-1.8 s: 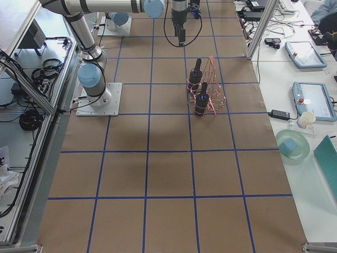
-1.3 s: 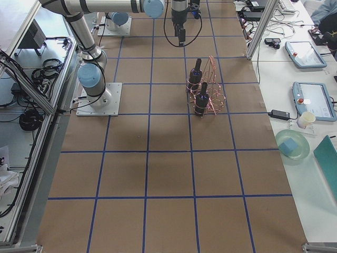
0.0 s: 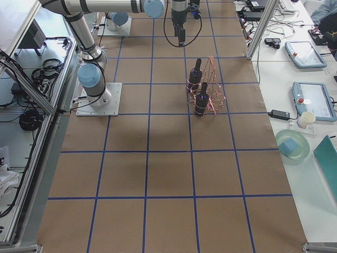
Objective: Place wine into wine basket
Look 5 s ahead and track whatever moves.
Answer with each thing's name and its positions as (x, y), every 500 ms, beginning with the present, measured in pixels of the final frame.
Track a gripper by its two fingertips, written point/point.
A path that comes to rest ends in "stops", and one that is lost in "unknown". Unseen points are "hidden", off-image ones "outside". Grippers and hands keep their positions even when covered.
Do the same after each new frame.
dark wine bottle: hidden hidden hidden (184, 20) (177, 28) (174, 31) (171, 32) stops
robot's left gripper: outside outside outside (185, 5)/(185, 7) (178, 14)/(178, 16) (175, 18)/(174, 20) (174, 19)/(174, 21) (176, 14)/(175, 20) outside/(185, 5) outside outside

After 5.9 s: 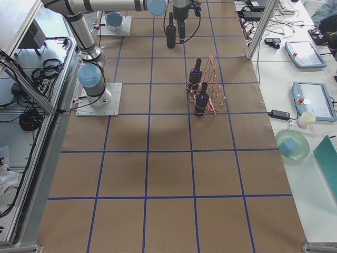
robot's right gripper: (180, 34)/(182, 44) (180, 34)/(181, 44) (180, 34)/(181, 44) (181, 33)/(181, 44) (181, 33)/(181, 44) (180, 34)/(180, 44) (180, 22)/(178, 32) (178, 8)/(175, 17) (176, 10)/(173, 18) (170, 15)/(167, 23) (170, 17)/(168, 24)

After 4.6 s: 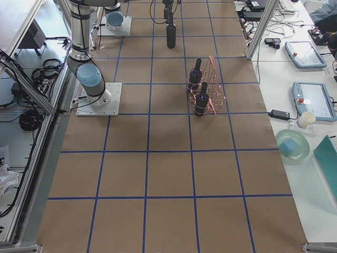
dark wine bottle: (171, 32) (171, 32) (171, 32) (171, 32) (171, 32) (171, 33) (170, 35) (170, 37) (171, 46) (180, 55) (189, 64)
robot's right gripper: (169, 17)/(167, 24) (170, 17)/(168, 23) (171, 17)/(169, 23) (170, 19)/(169, 23) (170, 19)/(170, 22) (171, 18)/(170, 21) (171, 15)/(170, 17) (170, 20)/(170, 22) (171, 28)/(172, 31) (177, 40)/(178, 44) (190, 49)/(191, 53)

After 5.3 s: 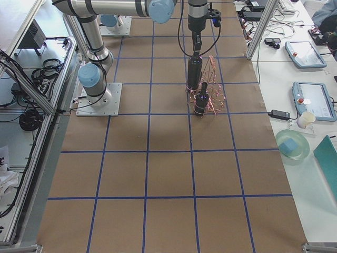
dark wine bottle: (195, 69) (197, 71) (199, 74) (201, 76) (201, 78) (200, 80) (199, 83) (198, 86) stops
robot's right gripper: (195, 52)/(196, 56) (200, 55)/(201, 59) (201, 58)/(202, 62) (202, 60)/(203, 64) (204, 62)/(204, 66) (202, 65)/(203, 69) (201, 69)/(201, 73) (200, 72)/(201, 76) (199, 72)/(200, 78) (200, 60)/(202, 72) (191, 33)/(193, 44)

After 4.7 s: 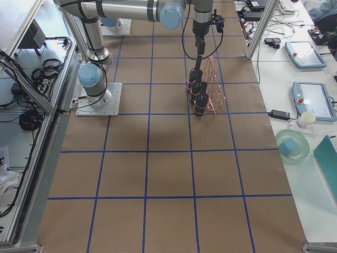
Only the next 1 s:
robot's right gripper: (197, 48)/(199, 59) (188, 29)/(189, 40) (186, 30)/(187, 40)

